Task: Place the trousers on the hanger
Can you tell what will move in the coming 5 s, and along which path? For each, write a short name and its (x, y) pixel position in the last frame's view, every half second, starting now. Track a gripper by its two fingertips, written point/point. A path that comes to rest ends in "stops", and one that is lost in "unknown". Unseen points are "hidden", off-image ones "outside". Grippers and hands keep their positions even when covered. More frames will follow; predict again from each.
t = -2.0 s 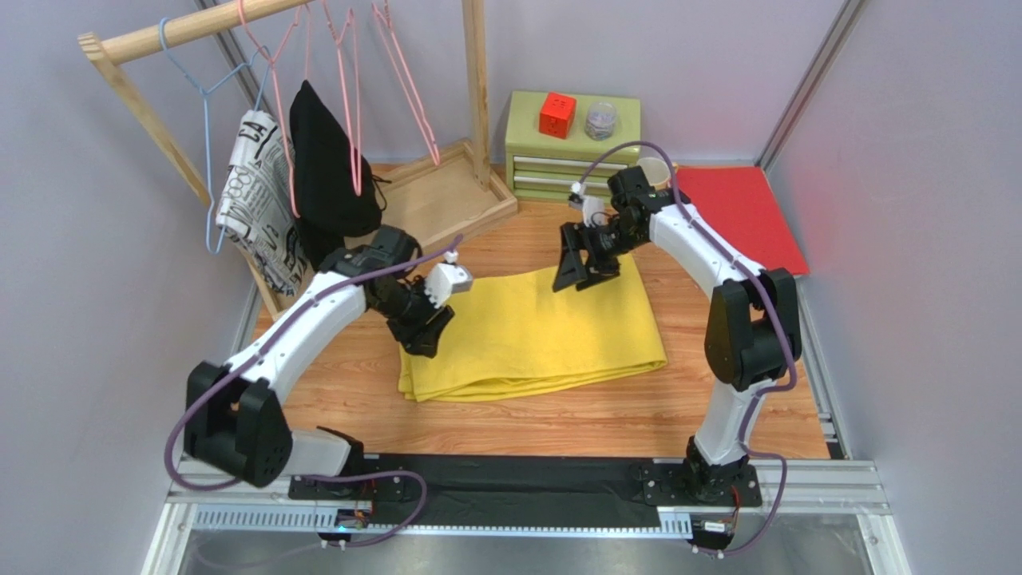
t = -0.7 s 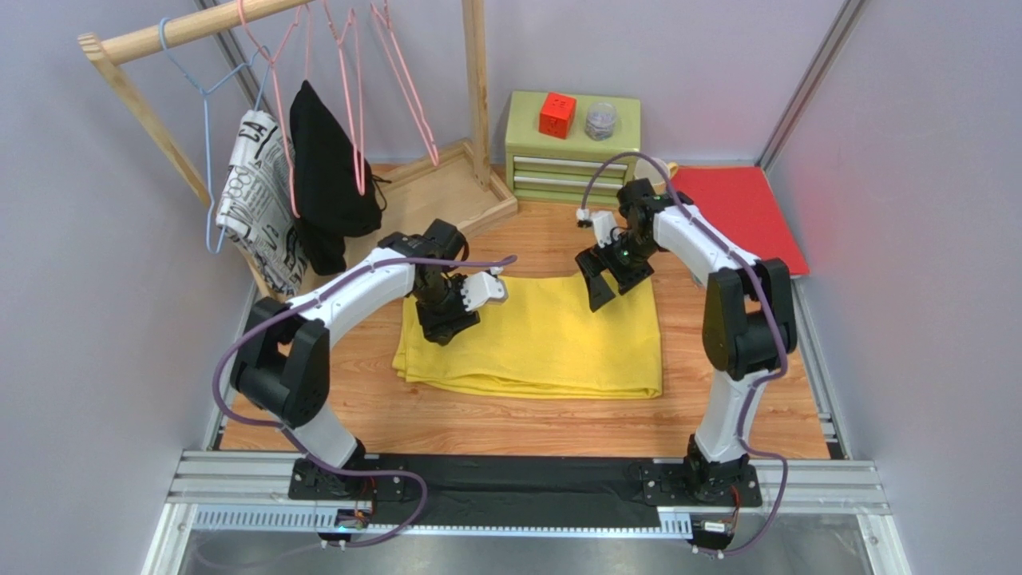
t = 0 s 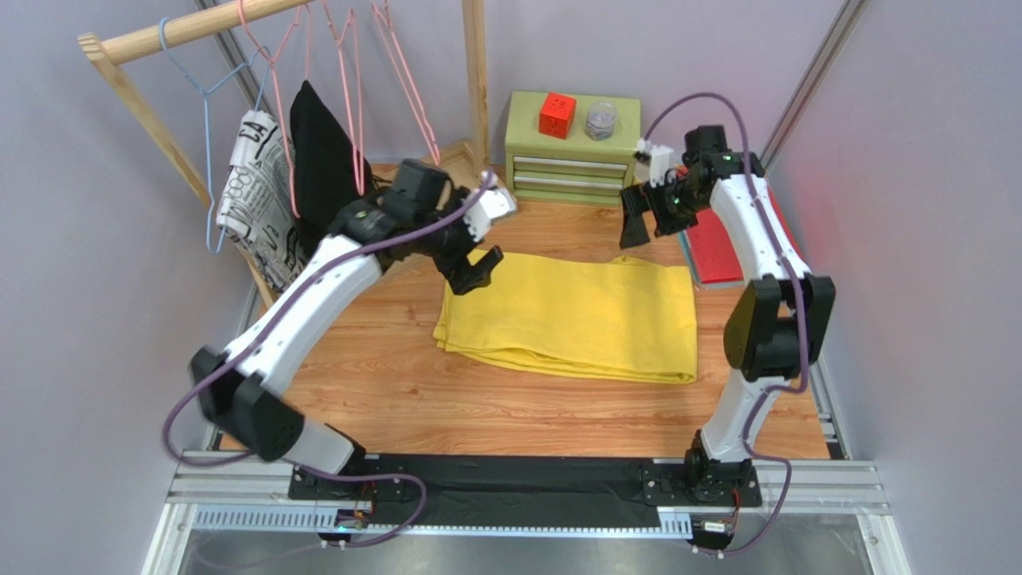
pink wire hanger: (348, 93) (348, 93) (348, 93) (348, 93) (348, 93) (347, 85) (329, 114) (346, 238) (418, 311) (459, 308) (479, 302)
robot's left gripper: (472, 245)/(490, 282) (330, 144)/(383, 154) (329, 95)/(366, 93) (340, 68)/(366, 66) (338, 73)/(362, 70) (348, 65)/(348, 65) (321, 59)/(321, 59) (329, 225)/(329, 225) (416, 326)/(416, 326) (473, 292)/(473, 292) (476, 292)/(479, 293)
robot's right gripper: (622, 247)/(655, 235) (628, 173)/(668, 166) (622, 176)/(661, 172) (622, 177)/(661, 173) (624, 177)/(662, 173) (623, 179)/(661, 174) (622, 181)/(659, 177) (615, 206)/(649, 197) (563, 281)/(586, 246) (523, 295)/(533, 261) (538, 282)/(538, 282)

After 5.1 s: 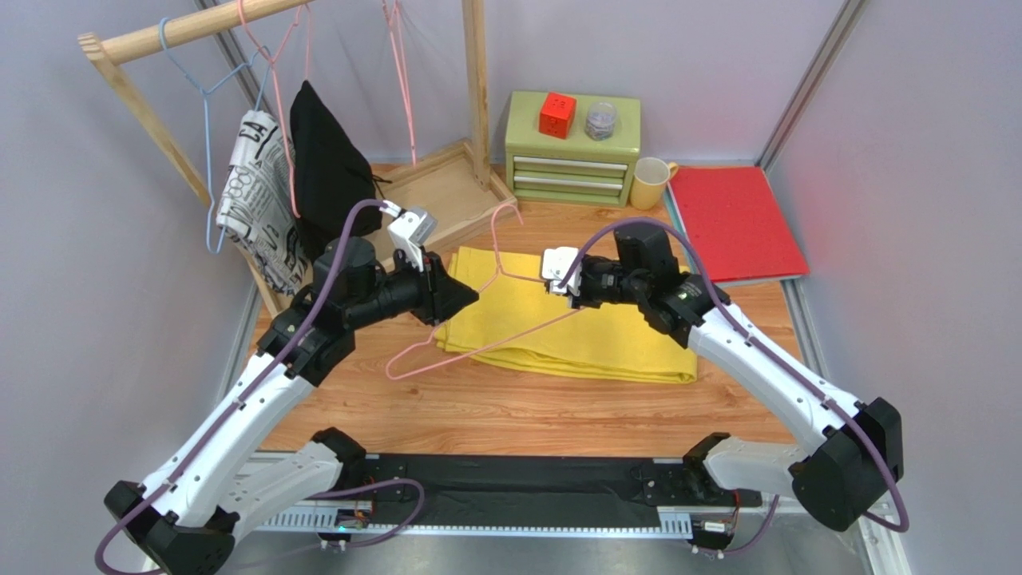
yellow trousers: (567, 315) (567, 315) (567, 315) (567, 315) (567, 315) (567, 315) (567, 314) (558, 309) (535, 305) (521, 305) (516, 304)
pink wire hanger: (484, 303) (514, 364) (533, 386) (538, 379) (564, 327) (587, 314) (588, 319) (581, 318) (572, 312) (562, 309) (553, 307)
robot's left gripper: (473, 290)/(479, 294) (471, 257)/(492, 280) (487, 293)/(502, 306) (504, 334)/(504, 334) (511, 295)/(511, 295) (532, 285)/(532, 285) (535, 291)/(535, 291) (531, 286)/(531, 286) (516, 275)/(516, 275) (508, 277)/(508, 277) (502, 273)/(502, 273)
robot's right gripper: (545, 284)/(546, 283) (563, 313)/(563, 313) (570, 331)/(570, 331) (572, 331)/(572, 330) (641, 303)/(663, 260) (677, 302)/(704, 309) (679, 322)/(695, 331) (670, 295)/(670, 295) (594, 280)/(594, 280) (544, 302)/(544, 302) (538, 298)/(539, 298)

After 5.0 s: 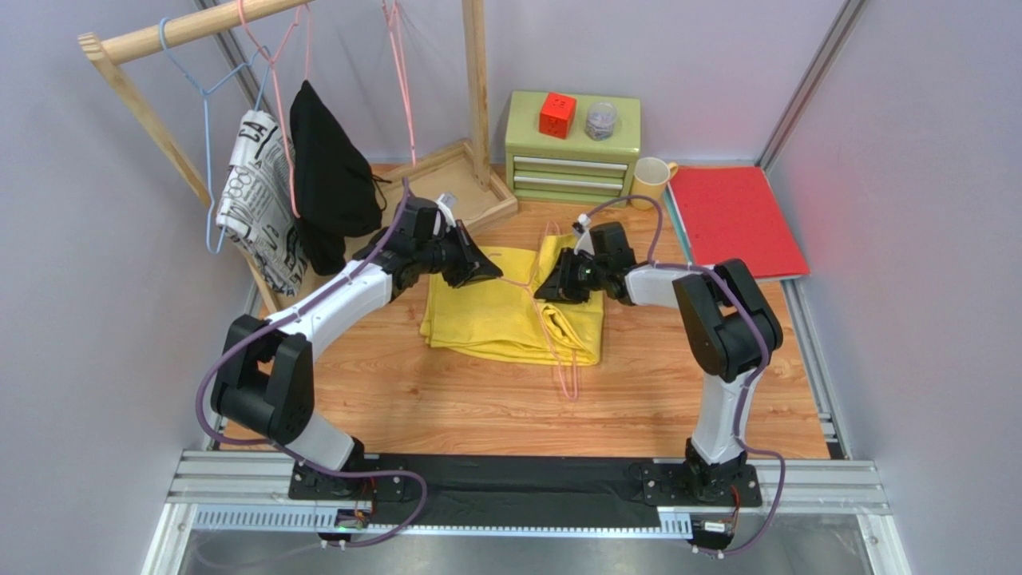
robot's right gripper: (536, 297)/(539, 298) (553, 273)/(560, 272) (545, 264)/(545, 264) (546, 262)/(551, 261) (548, 329)/(549, 328) (547, 321)/(550, 320) (548, 238)/(548, 238) (542, 246)/(544, 245) (544, 252)/(565, 247) (540, 288)/(559, 285) (515, 295)/(524, 294)

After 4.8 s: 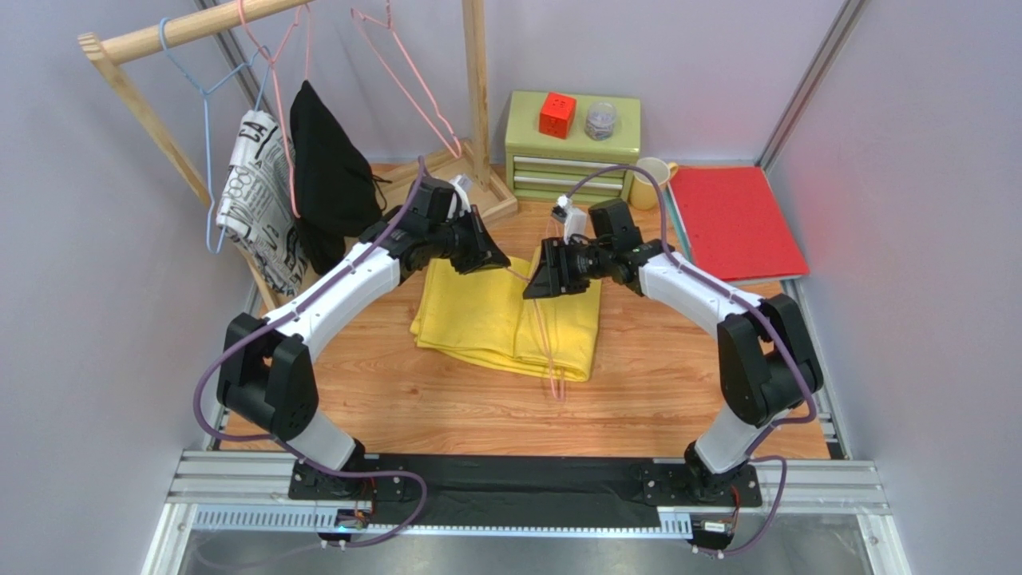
yellow trousers: (509, 311) (509, 311) (509, 311) (509, 311) (509, 311) (500, 305) (470, 304) (487, 310) (523, 313) (497, 314) (495, 327)
pink wire hanger: (543, 305) (545, 308) (554, 304) (556, 311) (560, 311) (547, 299) (529, 297) (573, 297) (610, 308) (589, 311) (578, 304)
robot's left gripper: (509, 262)/(509, 262) (502, 260)/(507, 257) (486, 275)/(502, 264) (521, 290)/(538, 281) (537, 296)/(555, 290) (536, 273)/(536, 273) (447, 275)/(447, 275) (448, 304)/(448, 304) (514, 281)/(514, 281) (497, 262)/(497, 262) (437, 323)/(437, 323)
robot's right gripper: (523, 297)/(538, 294) (519, 298)/(519, 298) (536, 287)/(536, 287) (535, 292)/(535, 292) (539, 291)/(539, 291) (537, 283)/(537, 283) (510, 278)/(511, 278) (561, 287)/(561, 287) (603, 296)/(603, 296) (582, 298)/(583, 299) (580, 296)/(581, 296)

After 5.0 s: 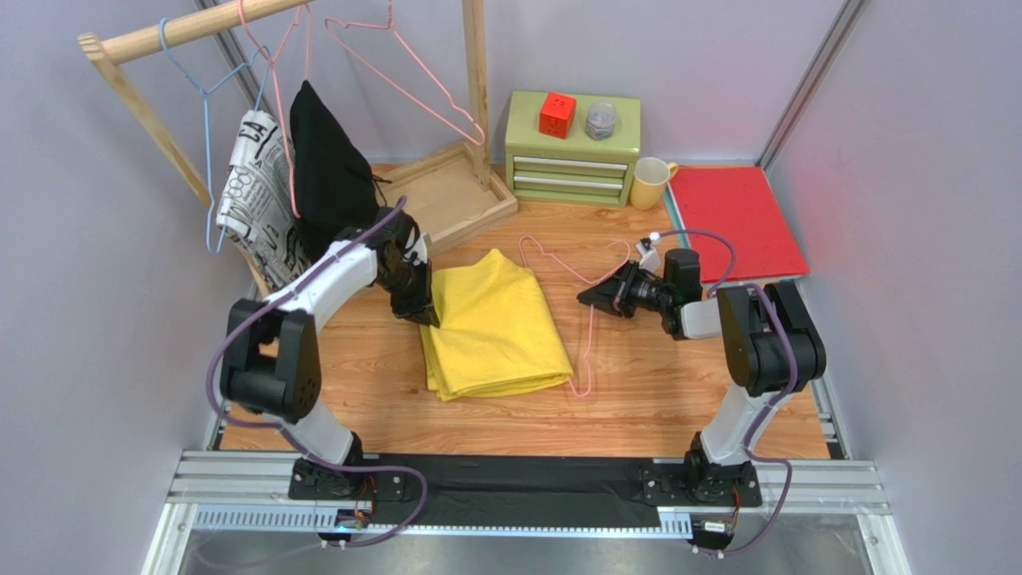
yellow trousers: (495, 327) (525, 292) (516, 302) (506, 324) (517, 318) (517, 318) (519, 319) (540, 299) (544, 343) (540, 360) (539, 346)
pink wire hanger: (578, 303) (606, 278) (601, 295) (593, 292) (599, 288) (600, 287) (603, 280) (587, 239) (583, 274) (580, 297) (544, 271)
robot's left gripper: (436, 325)/(436, 325) (505, 257)/(505, 257) (531, 227)/(531, 227) (441, 329)/(441, 329) (422, 298)/(457, 305) (516, 260)/(529, 292) (491, 254)/(506, 285) (484, 216)/(497, 259) (543, 227)/(537, 260) (565, 256)/(565, 256) (532, 234)/(532, 234)
robot's right gripper: (580, 296)/(580, 296) (604, 267)/(604, 267) (597, 284)/(597, 285) (595, 285)/(595, 285) (600, 278)/(600, 278) (600, 279)/(600, 279) (601, 269)/(601, 269) (594, 233)/(594, 233) (575, 277)/(575, 277) (563, 291)/(563, 291) (566, 312)/(585, 270)

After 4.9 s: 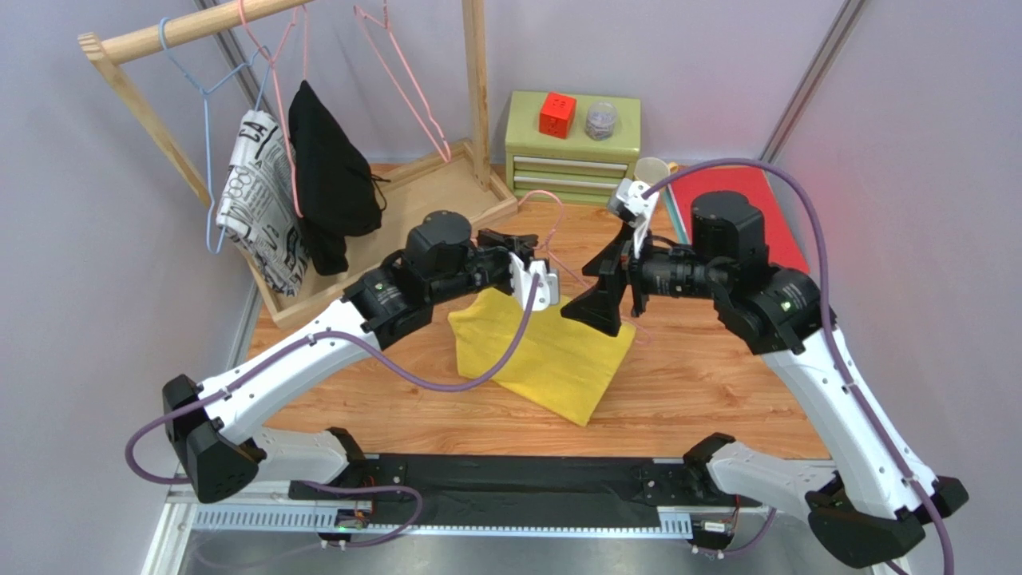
yellow trousers: (540, 350) (534, 314) (527, 340) (528, 338) (514, 362) (518, 318) (516, 291) (477, 288) (464, 222) (413, 203) (415, 182)
pink wire hanger: (546, 273) (523, 253) (515, 266) (510, 262) (505, 267) (515, 217) (512, 184) (470, 170) (434, 116) (395, 93) (399, 85)
robot's left gripper: (539, 239)/(539, 239) (519, 231)/(519, 231) (514, 241)/(514, 241) (507, 232)/(507, 232) (507, 227)/(507, 227) (402, 146)/(453, 201) (288, 138)/(360, 164) (217, 159)/(292, 160) (179, 215)/(250, 199) (199, 203)/(267, 189) (197, 201)/(265, 188)
robot's right gripper: (562, 311)/(581, 272) (570, 309)/(578, 276) (589, 298)/(593, 264) (579, 303)/(575, 292) (571, 327)/(571, 326) (551, 269)/(551, 269) (552, 239)/(552, 239) (509, 236)/(510, 236) (469, 176)/(470, 175) (436, 149)/(437, 149) (432, 136)/(433, 136)

